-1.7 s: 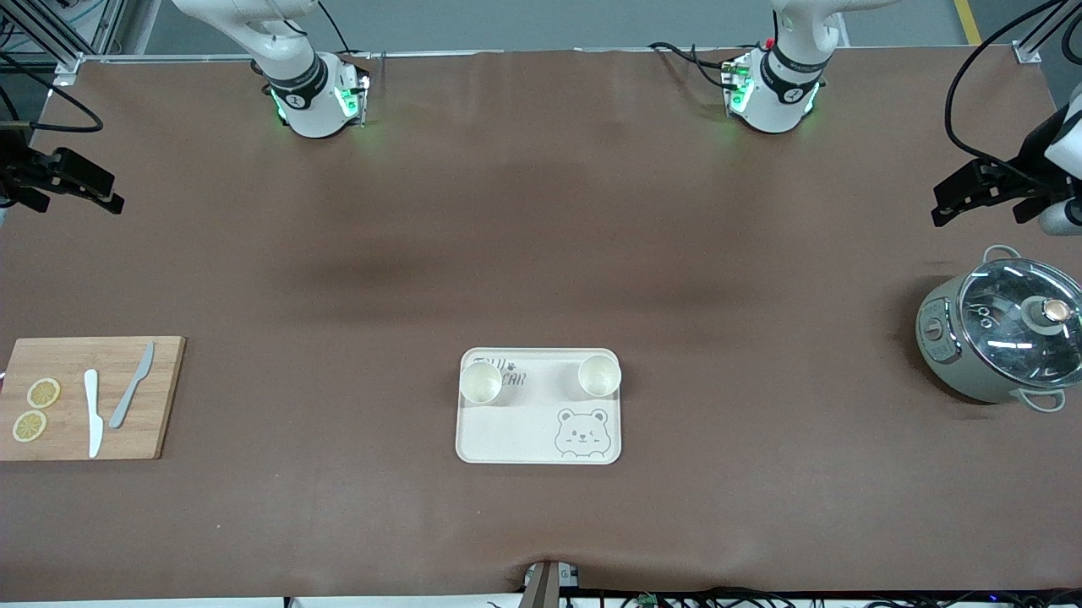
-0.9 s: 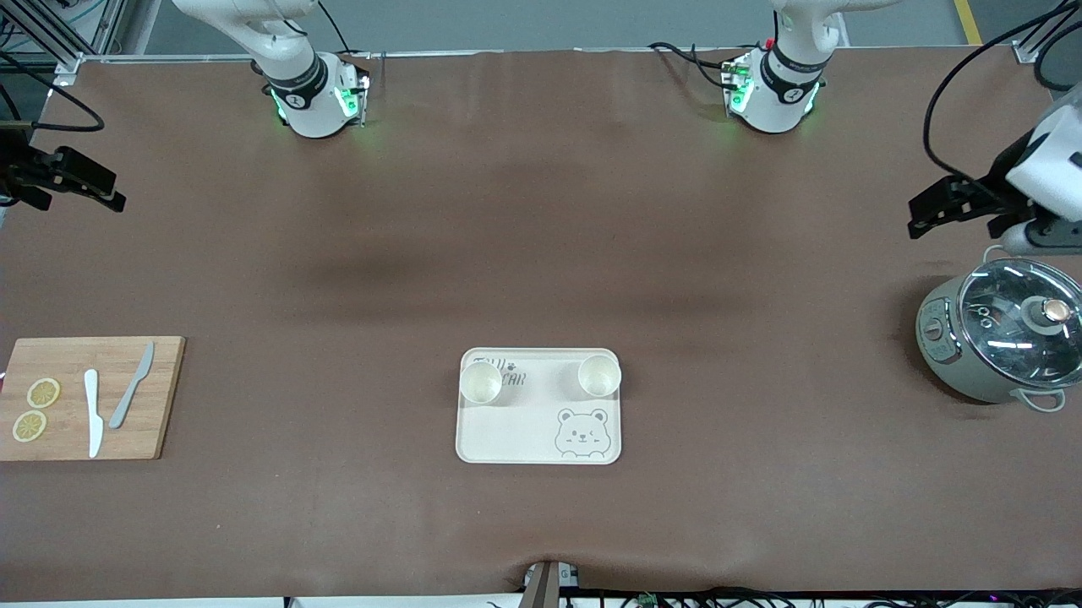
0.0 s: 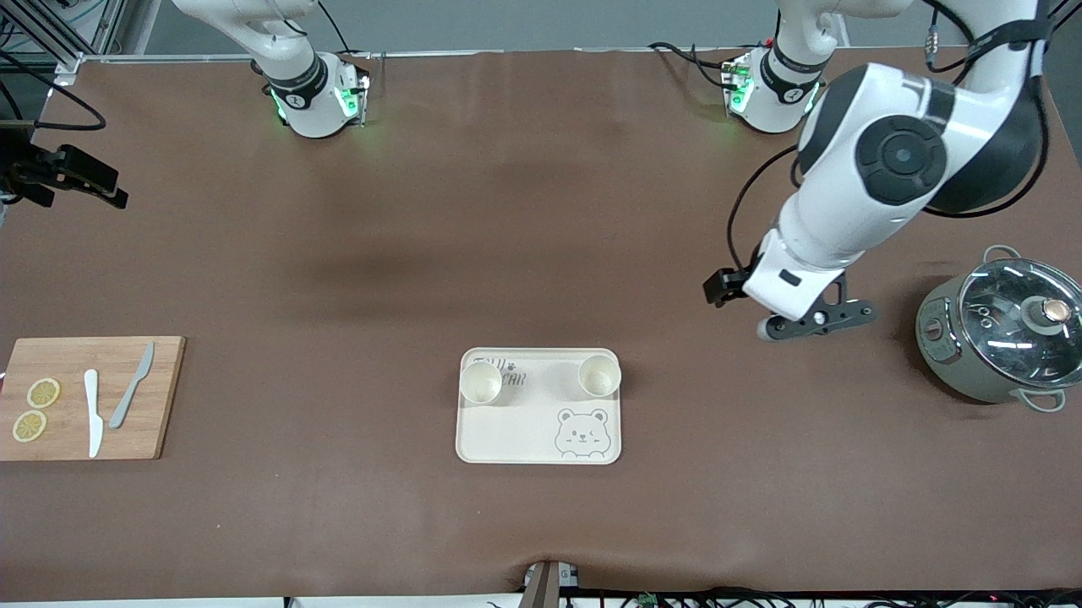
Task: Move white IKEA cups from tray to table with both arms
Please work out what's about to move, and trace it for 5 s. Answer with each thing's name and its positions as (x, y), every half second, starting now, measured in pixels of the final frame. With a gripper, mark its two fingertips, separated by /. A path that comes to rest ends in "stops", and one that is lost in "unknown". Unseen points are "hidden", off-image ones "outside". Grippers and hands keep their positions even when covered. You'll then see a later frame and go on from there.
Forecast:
white cup: (598, 375) (598, 375) (598, 375) (598, 375) (598, 375) (596, 374) (590, 373) (619, 377) (702, 372) (780, 361) (814, 350)
robot's left gripper: (721, 301)/(780, 290) (664, 301)/(719, 285) (628, 302)/(679, 284) (589, 348)/(632, 327) (592, 366)/(623, 348) (593, 370)/(616, 357) (601, 366)/(602, 365) (628, 373)/(630, 372) (719, 365)/(721, 364) (799, 353)/(800, 352) (834, 340)/(836, 339)
robot's right gripper: (55, 201)/(123, 202) (55, 201)/(123, 202) (55, 201)/(123, 202) (53, 186)/(121, 186) (55, 201)/(122, 203) (63, 215)/(129, 216) (98, 247)/(158, 250) (158, 286)/(212, 294) (264, 313)/(309, 328) (358, 339)/(398, 362) (420, 370)/(449, 395)

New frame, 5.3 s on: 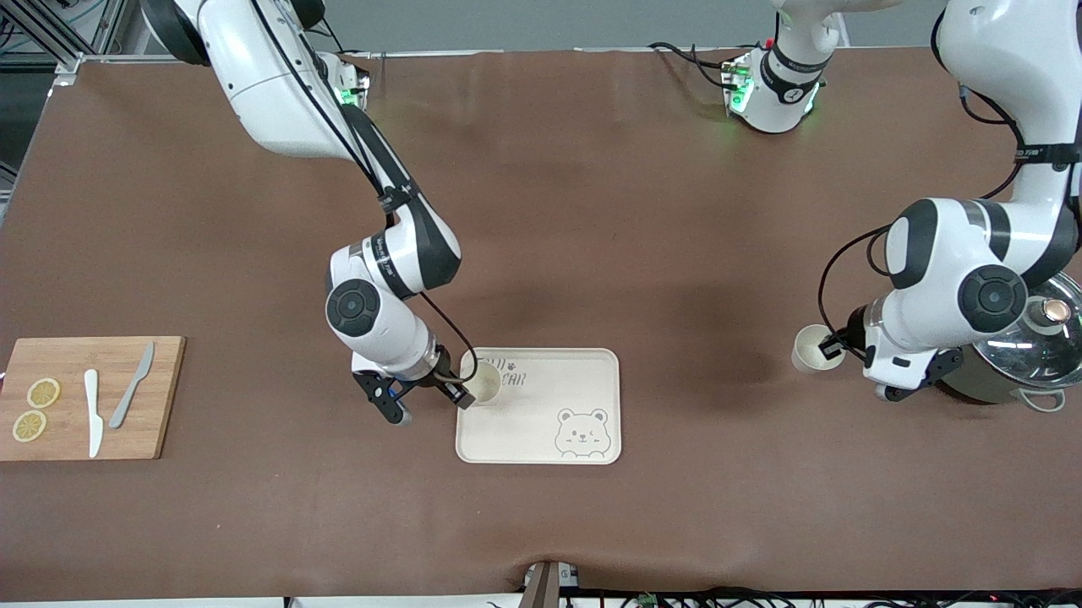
white cup: (817, 350) (808, 352) (799, 356) (798, 367) stops
white cup: (482, 383) (481, 384) (465, 384) (377, 372) (310, 334) (261, 307) (251, 299) stops
robot's left gripper: (830, 342)/(831, 341) (821, 344)/(823, 343) (813, 349)/(814, 348) (808, 362)/(816, 357) (810, 376)/(842, 355) (837, 371)/(876, 349) (856, 357)/(900, 337) (878, 328)/(929, 309) (891, 299)/(949, 285) (909, 254)/(973, 246) (918, 235)/(987, 232)
robot's right gripper: (445, 373)/(469, 399) (471, 371)/(479, 378) (463, 373)/(464, 374) (354, 361)/(355, 361) (282, 329)/(283, 329) (239, 304)/(240, 304) (232, 298)/(233, 297) (227, 297)/(240, 296) (178, 310)/(218, 305) (73, 331)/(128, 319) (70, 277)/(128, 269)

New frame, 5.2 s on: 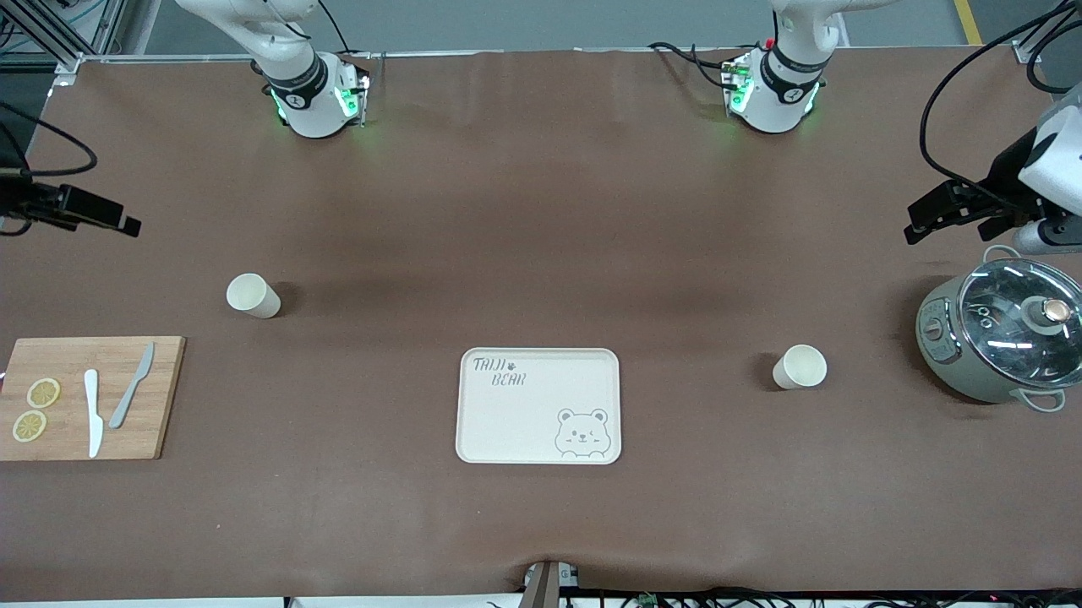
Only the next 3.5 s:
robot's left gripper: (911, 238)/(978, 235) (913, 227)/(984, 228) (937, 204)/(1010, 203) (933, 198)/(1005, 195) (938, 188)/(1010, 183) stops
robot's right gripper: (80, 225)/(137, 230) (105, 198)/(167, 201) (71, 200)/(136, 199) (66, 198)/(134, 197) (56, 197)/(126, 198) stops

